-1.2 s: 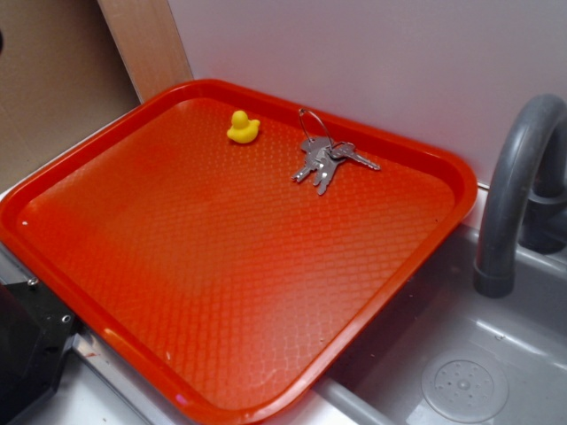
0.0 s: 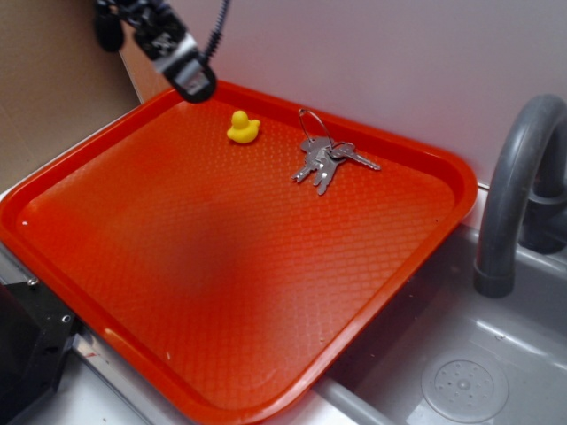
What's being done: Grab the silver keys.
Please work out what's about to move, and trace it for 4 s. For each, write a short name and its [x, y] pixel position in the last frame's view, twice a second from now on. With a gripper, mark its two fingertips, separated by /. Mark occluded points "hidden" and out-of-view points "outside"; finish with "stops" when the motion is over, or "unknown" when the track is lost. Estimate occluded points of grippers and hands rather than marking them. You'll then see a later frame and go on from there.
silver keys on a ring: [329, 158] [329, 158] [329, 158] [330, 158] [334, 158] [285, 137] [197, 103] [119, 73] [95, 64]
robot's right gripper: [183, 48]/[206, 81] [253, 52]/[260, 95] [303, 83]/[306, 129] [323, 101]/[324, 145] [324, 120]/[325, 142] [304, 101]/[305, 113] [186, 54]/[195, 61] [90, 34]/[107, 35] [62, 23]/[78, 21]

